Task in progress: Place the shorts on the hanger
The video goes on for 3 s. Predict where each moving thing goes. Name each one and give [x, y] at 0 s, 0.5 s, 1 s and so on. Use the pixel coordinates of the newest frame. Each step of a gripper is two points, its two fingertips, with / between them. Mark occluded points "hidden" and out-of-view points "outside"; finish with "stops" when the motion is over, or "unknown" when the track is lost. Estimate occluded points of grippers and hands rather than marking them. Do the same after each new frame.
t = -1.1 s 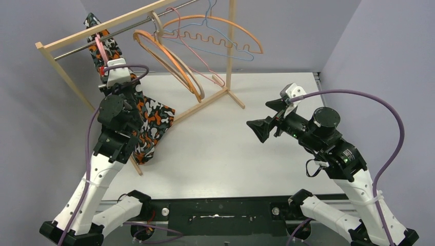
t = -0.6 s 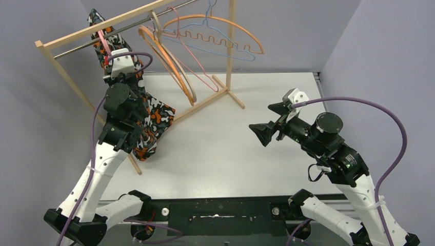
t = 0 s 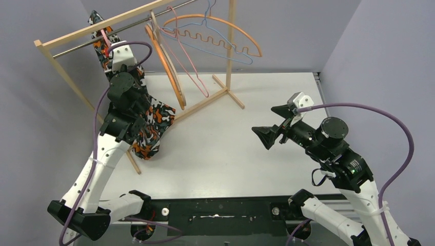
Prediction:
orange camouflage shorts: [133, 95] [134, 96] [139, 106] [134, 105] stops
robot's left gripper: [117, 66]/[117, 66] [116, 67]/[116, 67] [106, 66]/[119, 61] [117, 69]/[135, 71] [160, 107]/[172, 114] [162, 125]/[174, 127] [159, 124]/[172, 126]
robot's right gripper: [252, 126]/[270, 108] [253, 126]/[270, 108] [252, 127]/[270, 110] [255, 118]/[275, 109] [263, 115]/[286, 114] [270, 113]/[293, 114] [270, 113]/[292, 115]

